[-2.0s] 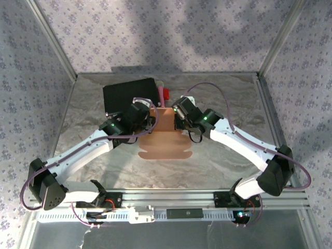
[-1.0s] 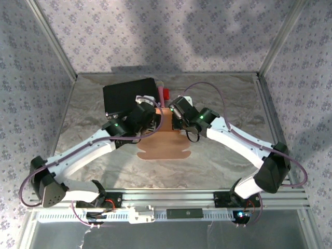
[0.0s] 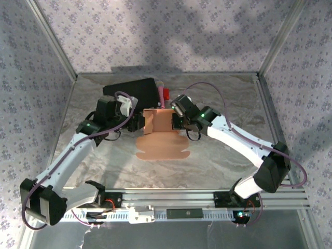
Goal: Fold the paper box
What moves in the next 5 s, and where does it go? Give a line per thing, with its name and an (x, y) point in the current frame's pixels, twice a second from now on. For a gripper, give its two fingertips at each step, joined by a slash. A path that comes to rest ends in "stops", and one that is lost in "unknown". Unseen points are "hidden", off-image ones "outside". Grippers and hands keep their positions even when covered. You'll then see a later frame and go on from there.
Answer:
robot's left gripper: (144, 120)/(147, 121) (143, 119)/(144, 120) (145, 121)/(145, 121) (139, 123)/(147, 125) (138, 128)/(143, 130) (141, 128)/(142, 129) (143, 130)/(144, 130) (144, 130)/(144, 131) (142, 128)/(143, 129) (138, 123)/(144, 125) (139, 125)/(146, 128)

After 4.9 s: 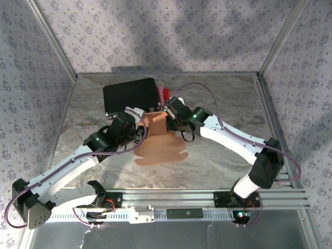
orange paper box: (159, 140) (158, 139) (155, 138) (154, 138) (153, 136) (154, 138) (154, 136) (155, 134) stops
robot's left gripper: (139, 125)/(146, 128) (140, 126)/(145, 128) (141, 125)/(141, 125) (140, 124)/(141, 124) (140, 122)/(141, 122) (135, 123)/(146, 126) (132, 126)/(144, 128) (128, 120)/(141, 121) (135, 120)/(146, 123) (143, 120)/(144, 120) (143, 119)/(146, 119)

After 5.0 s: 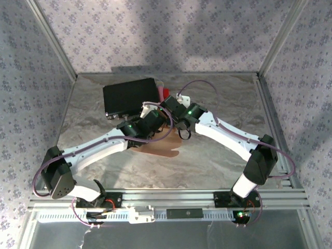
orange paper box: (157, 133) (156, 130) (156, 130) (157, 129) (166, 124) (176, 133) (179, 137) (178, 137) (179, 138) (174, 142) (163, 145)
robot's left gripper: (144, 119)/(145, 119) (135, 108)/(148, 110) (139, 111)/(149, 114) (142, 111)/(147, 113) (129, 110)/(140, 109) (143, 123)/(156, 122) (152, 128)/(165, 127) (156, 130)/(167, 129) (159, 131)/(164, 131) (162, 129)/(162, 129) (164, 127)/(164, 127)
robot's right gripper: (177, 119)/(178, 119) (177, 119)/(178, 119) (176, 119)/(177, 119) (176, 119)/(177, 119) (186, 127)/(187, 128) (187, 148)/(187, 148) (186, 150)/(186, 151) (185, 140)/(189, 151) (195, 131)/(200, 142) (201, 124)/(207, 133) (197, 123)/(204, 126)

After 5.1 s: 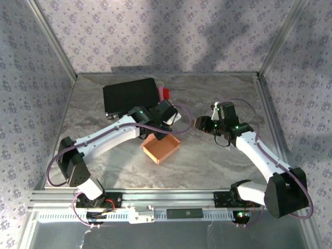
robot's left gripper: (162, 128)/(163, 128) (164, 133)/(164, 133) (165, 133)/(165, 134) (164, 128)/(165, 134) (139, 121)/(146, 129) (134, 135)/(140, 142) (138, 137)/(141, 141) (139, 138)/(143, 143) (136, 139)/(141, 145) (137, 143)/(139, 145) (137, 143)/(138, 144)
robot's right gripper: (196, 123)/(203, 126) (190, 125)/(198, 124) (186, 129)/(194, 126) (182, 134)/(189, 129) (180, 128)/(187, 123) (177, 133)/(182, 128) (177, 133)/(180, 130) (175, 133)/(178, 129) (175, 133)/(180, 128) (174, 133)/(179, 128) (173, 135)/(176, 132)

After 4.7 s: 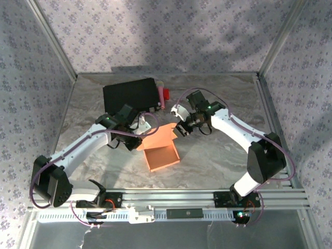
orange paper box: (160, 146) (160, 144) (159, 142) (159, 133) (158, 125) (158, 125) (157, 128) (156, 132) (156, 134) stops
robot's left gripper: (137, 143)/(138, 144) (137, 142)/(138, 143) (139, 137)/(140, 138) (140, 128)/(141, 129) (141, 119)/(142, 119) (143, 120)/(144, 120) (142, 126)/(143, 126) (141, 128)/(143, 128) (141, 130)/(142, 130) stops
robot's right gripper: (174, 133)/(178, 128) (173, 134)/(175, 132) (175, 133)/(175, 132) (173, 125)/(173, 125) (171, 114)/(171, 114) (170, 114)/(171, 114) (169, 120)/(169, 120) (168, 122)/(168, 122) (168, 126)/(168, 126) stops

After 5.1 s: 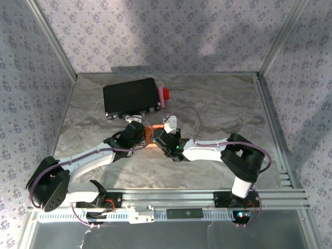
orange paper box: (154, 136) (154, 138) (155, 141) (159, 145) (160, 145) (162, 146) (164, 145) (163, 138) (161, 138) (159, 138) (158, 139)
robot's left gripper: (140, 132)/(141, 132) (141, 140)/(142, 140) (142, 143)/(143, 143) (146, 142)/(147, 142) (147, 141)/(148, 141) (147, 140)/(148, 140) (148, 140)/(149, 140) (148, 136)/(148, 136) (147, 136)/(148, 136) (146, 138)/(148, 137) (142, 139)/(149, 138)
robot's right gripper: (167, 128)/(168, 128) (163, 136)/(168, 135) (159, 143)/(170, 141) (162, 148)/(173, 146) (159, 155)/(171, 151) (156, 157)/(174, 151) (156, 159)/(175, 153) (163, 159)/(180, 152) (172, 143)/(183, 143) (173, 126)/(182, 131) (167, 128)/(175, 130)

